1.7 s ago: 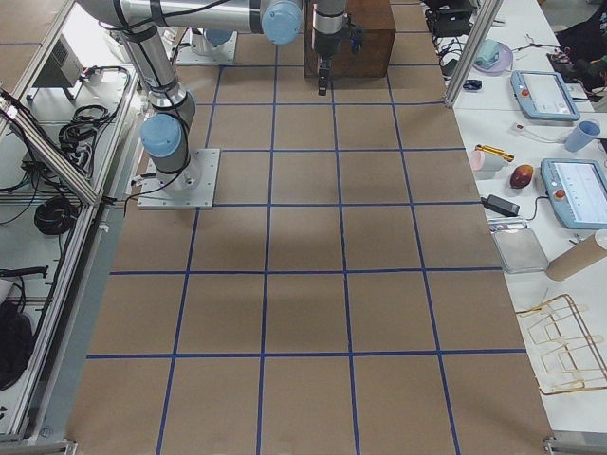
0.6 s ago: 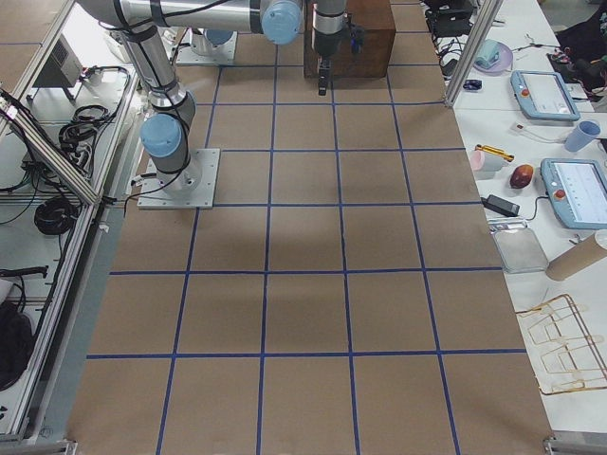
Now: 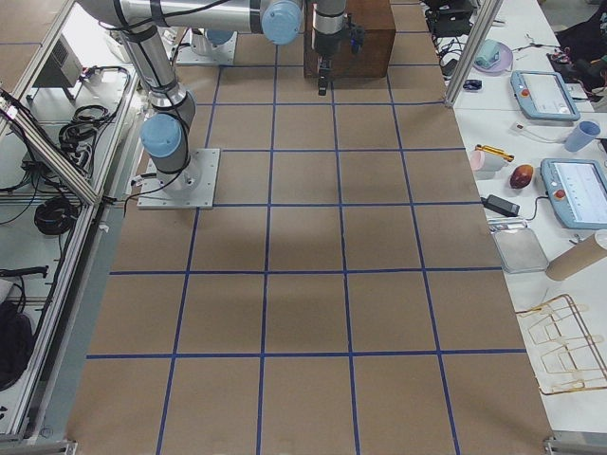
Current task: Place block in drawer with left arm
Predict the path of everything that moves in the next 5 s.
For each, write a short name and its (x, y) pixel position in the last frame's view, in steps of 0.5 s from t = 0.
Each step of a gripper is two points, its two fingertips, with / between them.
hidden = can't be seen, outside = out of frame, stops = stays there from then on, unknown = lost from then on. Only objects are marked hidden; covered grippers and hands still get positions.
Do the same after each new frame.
robot's left gripper: (330, 2)/(331, 4) (329, 1)/(331, 4) outside/(330, 1) outside outside outside outside outside outside outside outside

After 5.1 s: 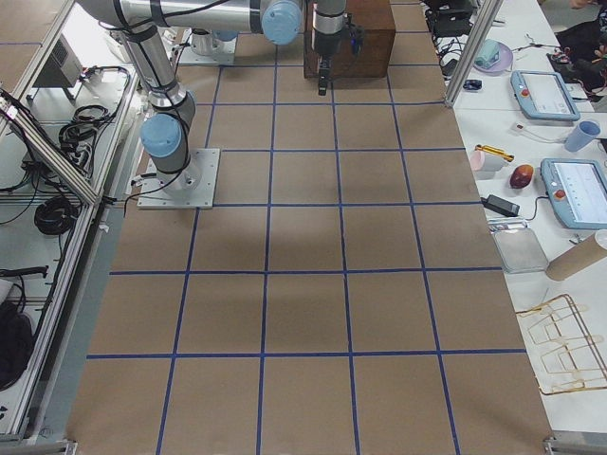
robot's left gripper: outside outside outside outside outside outside outside outside outside outside outside/(332, 2)

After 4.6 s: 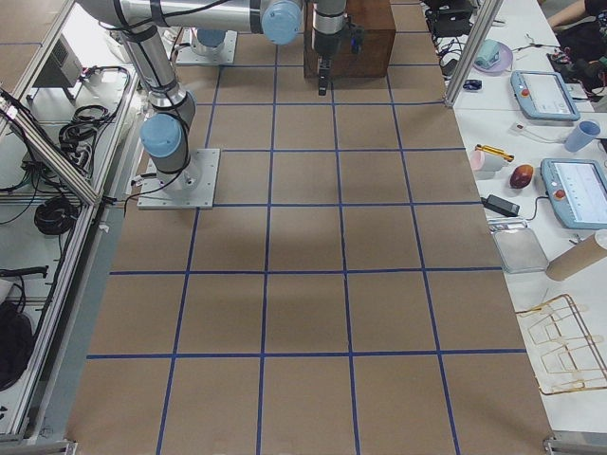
robot's left gripper: outside outside/(332, 3) (330, 1)/(332, 6) outside/(334, 1) outside outside outside outside outside outside outside

